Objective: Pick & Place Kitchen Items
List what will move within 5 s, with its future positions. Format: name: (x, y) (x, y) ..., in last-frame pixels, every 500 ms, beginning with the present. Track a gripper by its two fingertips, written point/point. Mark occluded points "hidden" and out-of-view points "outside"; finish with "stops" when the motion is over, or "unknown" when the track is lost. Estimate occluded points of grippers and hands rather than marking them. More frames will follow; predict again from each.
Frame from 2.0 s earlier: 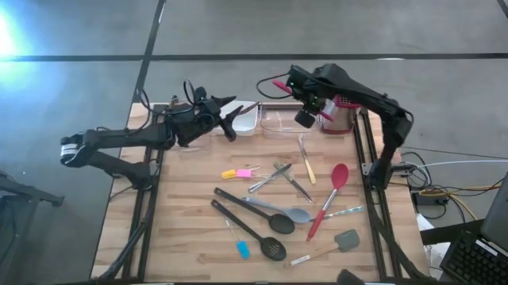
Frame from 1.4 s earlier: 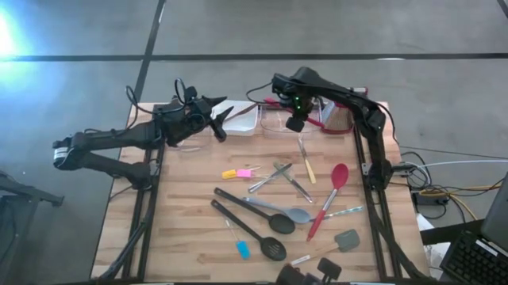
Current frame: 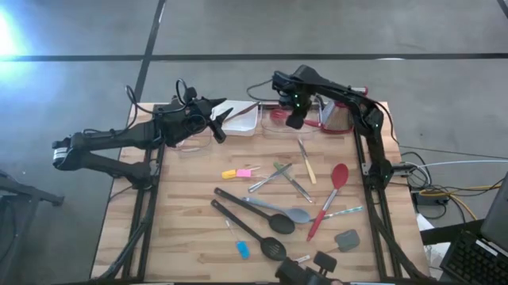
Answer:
robot's left gripper: (226, 99)/(233, 108) (226, 103)/(232, 112) (225, 107)/(230, 116) (222, 114)/(227, 123) (224, 133)/(226, 143) (229, 144)/(231, 153) (234, 150)/(235, 158) (250, 162)/(251, 171) (259, 174)/(262, 181) (262, 177)/(265, 184) (265, 179)/(268, 186)
robot's right gripper: (302, 117)/(303, 115) (301, 111)/(302, 110) (313, 140)/(314, 138) (315, 175)/(316, 173) (308, 181)/(309, 179) (305, 178)/(305, 176) (297, 180)/(298, 178) (297, 178)/(298, 176) (297, 177)/(297, 175) stops

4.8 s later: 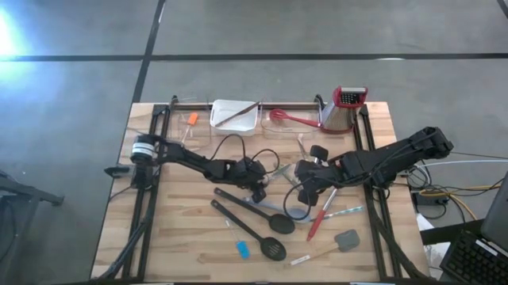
silver table knife: (270, 178) (270, 178) (271, 178) (265, 157) (260, 136) (253, 122) (246, 117) (239, 113) stops
robot's left gripper: (263, 179)/(267, 186) (266, 177)/(268, 183) (267, 180)/(267, 182) (268, 177)/(268, 179) (255, 141)/(256, 143) (246, 113)/(247, 115) (237, 106)/(238, 107) (236, 112)/(237, 114) (237, 114)/(238, 115) (232, 109)/(236, 117) (232, 128)/(234, 138)

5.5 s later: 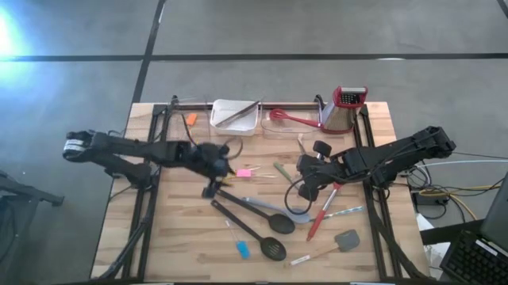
robot's left gripper: (236, 175)/(232, 186) (234, 205)/(229, 216) (238, 234)/(232, 245) (242, 239)/(236, 249) (240, 239)/(234, 248) (237, 242)/(234, 247) (235, 245)/(234, 245) (242, 245)/(237, 253) (250, 247)/(242, 259) (247, 248)/(244, 253) (244, 250)/(243, 252)
robot's right gripper: (299, 170)/(300, 168) (300, 164)/(300, 163) (299, 159)/(300, 157) stops

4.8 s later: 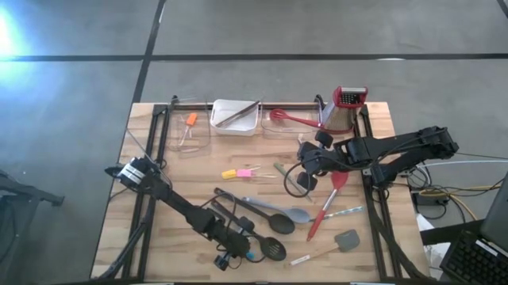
blue silicone brush: (242, 247) (227, 232) hidden (194, 101) (189, 101) (189, 110) (190, 122) (194, 129) stops
robot's left gripper: (245, 250)/(244, 252) (233, 240)/(232, 242) (221, 186)/(221, 188) (206, 101)/(208, 102) (193, 95)/(195, 95) (194, 106)/(196, 106) (194, 118)/(195, 118) (195, 122)/(197, 123) (195, 122)/(198, 123) (192, 108)/(200, 111) (203, 94)/(209, 99)

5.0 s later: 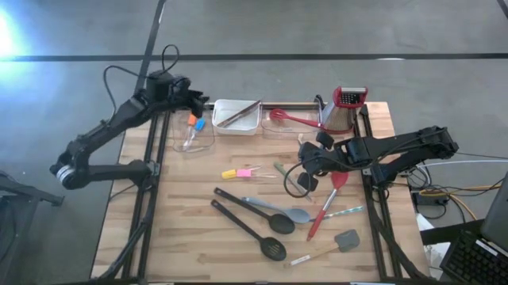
red spoon with metal neck: (329, 199) (329, 199) (329, 199) (329, 199) (329, 199) (329, 199) (327, 198) (326, 196) (333, 182) (329, 152) (323, 123)
robot's left gripper: (203, 94)/(209, 99) (228, 124)/(229, 133) (226, 136)/(228, 144) stops
robot's right gripper: (300, 161)/(301, 159) (321, 183)/(323, 182) (327, 203)/(329, 203) (322, 212)/(324, 212) (322, 210)/(328, 211) (320, 207)/(329, 208) (323, 206)/(326, 206) (326, 203)/(328, 203) (335, 188)/(338, 188) (332, 159)/(334, 158) (328, 130)/(330, 128)

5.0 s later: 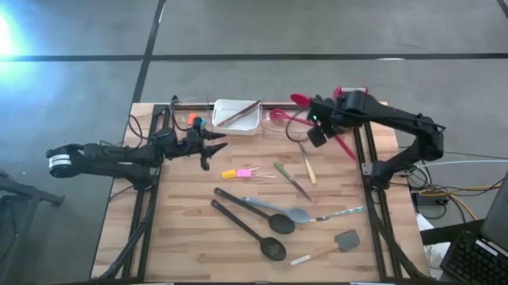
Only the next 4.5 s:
red spoon with metal neck: (323, 123) (310, 116) (305, 119) (301, 121) (299, 121) (297, 122) stops
robot's right gripper: (328, 130)/(330, 128) (315, 120)/(316, 118) (307, 121)/(308, 119) (303, 125)/(305, 123) (304, 124)/(307, 120) (298, 125)/(301, 121) (296, 143)/(298, 140) (310, 173)/(312, 170) (321, 195)/(323, 193) (320, 188)/(322, 186)

